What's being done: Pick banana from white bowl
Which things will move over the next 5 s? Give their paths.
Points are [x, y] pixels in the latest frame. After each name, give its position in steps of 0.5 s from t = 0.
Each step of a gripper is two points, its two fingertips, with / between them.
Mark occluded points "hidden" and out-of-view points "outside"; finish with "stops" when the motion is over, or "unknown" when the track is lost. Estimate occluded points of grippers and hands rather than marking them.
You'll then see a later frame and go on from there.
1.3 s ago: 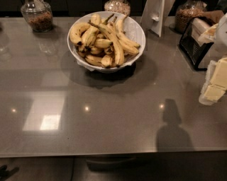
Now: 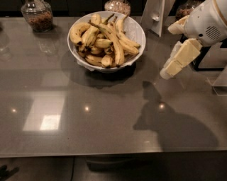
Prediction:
robot gripper: [164, 75]/[169, 30] [154, 69]/[163, 29] [143, 65]/[154, 27] [131, 60]/[141, 21] [113, 51]/[124, 18] [105, 40]/[114, 18] [101, 36]/[109, 17] [99, 35]/[106, 19] [97, 35]/[103, 21] [99, 33]/[102, 25] [102, 31]/[105, 23]

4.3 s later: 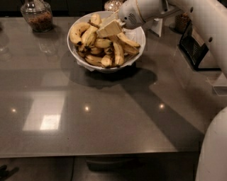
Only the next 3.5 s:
long yellow banana: [112, 41] [113, 40] [116, 39] [119, 39] [119, 39] [119, 39] stops
robot gripper: [98, 33]/[101, 25] [101, 32]/[104, 24] [105, 31]/[108, 23] [109, 30]/[112, 22] [111, 29]/[114, 21] [111, 29]/[114, 21] [111, 28]/[116, 19] [111, 26]/[115, 17]

